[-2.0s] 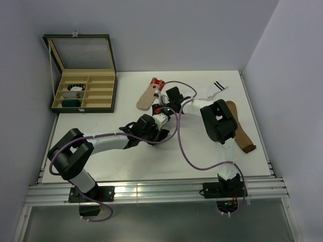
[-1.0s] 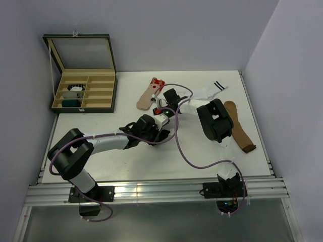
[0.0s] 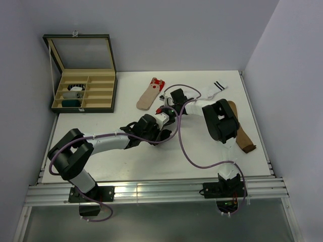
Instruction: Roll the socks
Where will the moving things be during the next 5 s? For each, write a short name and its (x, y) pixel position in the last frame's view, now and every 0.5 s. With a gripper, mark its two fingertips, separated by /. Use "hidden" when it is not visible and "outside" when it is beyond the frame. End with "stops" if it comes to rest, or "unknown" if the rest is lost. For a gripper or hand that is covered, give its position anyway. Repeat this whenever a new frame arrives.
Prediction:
robot's right gripper: (158, 127)/(158, 127) (158, 127)/(158, 127) (160, 124)/(160, 124) (166, 113)/(173, 114) (168, 111)/(175, 111) (160, 121)/(165, 119) (154, 124)/(159, 122) (156, 128)/(156, 128) (157, 127)/(157, 127) stops

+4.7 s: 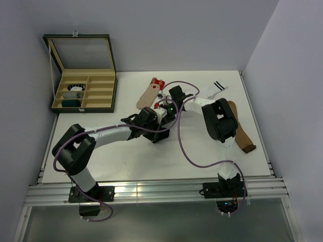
black sock: (159, 133) (159, 133) (158, 131) (158, 129) (158, 127) (158, 126) (158, 126) (159, 125) (160, 123) stops
robot's left gripper: (158, 137)/(158, 137) (158, 137)/(158, 137) (156, 135)/(156, 135) (156, 131)/(156, 131) (156, 130)/(157, 130) (153, 128)/(157, 128) (145, 123)/(155, 127) (151, 126)/(160, 133) (157, 129)/(159, 131) (159, 129)/(159, 129) (157, 127)/(157, 127)
robot's right gripper: (159, 126)/(159, 126) (157, 125)/(160, 125) (171, 107)/(180, 109) (165, 128)/(174, 132) (161, 127)/(168, 132) (163, 126)/(163, 126) (164, 124)/(164, 124) (163, 124)/(163, 124) (163, 124)/(163, 124) (162, 121)/(168, 124) (173, 110)/(181, 117)

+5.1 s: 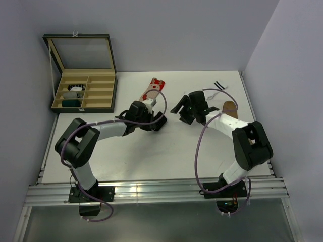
robot's left gripper: (156, 126)/(156, 126) (155, 126)/(155, 126) (155, 126)/(155, 126) (155, 126)/(156, 126) (145, 125)/(153, 125) (151, 120)/(162, 125) (156, 123)/(166, 129) (158, 123)/(164, 127) (161, 124)/(161, 125) (159, 124)/(159, 124) (155, 123)/(155, 123)
robot's right gripper: (171, 112)/(180, 118) (162, 117)/(170, 123) (159, 118)/(166, 122) (159, 119)/(160, 119) (161, 119)/(161, 119) (162, 121)/(163, 121) (162, 121)/(163, 122) (163, 121)/(164, 121) (161, 118)/(168, 121) (184, 102)/(193, 111) (192, 113)/(202, 121)

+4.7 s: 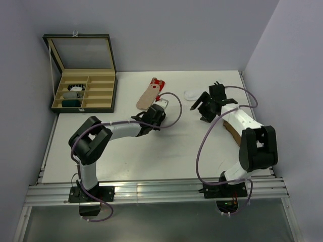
black sock: (160, 119) (154, 119) (131, 114) (108, 103) (102, 101) (101, 102) (101, 102) (98, 102) (95, 105) (98, 106) (99, 103)
robot's left gripper: (157, 123)/(157, 123) (153, 123)/(154, 123) (129, 114)/(130, 114) (98, 97)/(99, 97) (95, 101)/(95, 101) (97, 102)/(98, 102) (99, 103)/(99, 102) (97, 103)/(97, 103) (85, 112)/(86, 112) (93, 107)/(94, 107) (95, 104)/(95, 104)
robot's right gripper: (191, 110)/(200, 118) (192, 115)/(202, 123) (191, 117)/(201, 124) (189, 120)/(198, 126) (190, 122)/(199, 128) (190, 124)/(199, 130) (190, 125)/(199, 131) stops

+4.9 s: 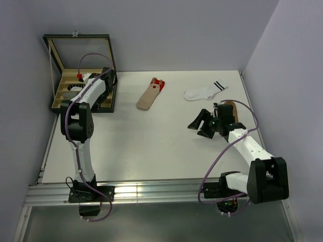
robot's left gripper: (95, 104)/(95, 104) (99, 101)/(99, 101) (101, 106)/(102, 105) (100, 107)/(105, 99) (96, 105)/(100, 98) (91, 96)/(95, 89) (91, 105)/(95, 99) (90, 105)/(95, 96) (87, 92)/(96, 78) (65, 92)/(81, 78) (76, 107)/(94, 100)
robot's right gripper: (189, 127)/(197, 133) (189, 127)/(197, 133) (189, 127)/(198, 133) (189, 127)/(198, 133) (189, 127)/(198, 133) (189, 128)/(198, 134) (189, 129)/(197, 134) (188, 129)/(197, 135) (190, 126)/(199, 132) (199, 110)/(209, 116) (202, 102)/(213, 108)

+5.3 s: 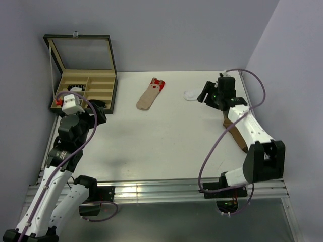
tan sock with red cuff: (150, 94) (150, 94) (150, 94) (150, 94) (152, 100) (165, 112) (176, 114) (172, 116) (166, 127) (165, 142) (165, 142)
robot's right gripper: (197, 99)/(207, 103) (156, 97)/(165, 95) (144, 105)/(151, 101) (140, 109)/(144, 105) (143, 115)/(145, 113) (171, 130)/(176, 129) (171, 102)/(177, 102) (166, 105)/(172, 106) (149, 129)/(154, 127) (163, 133)/(169, 131) (181, 140)/(186, 140)

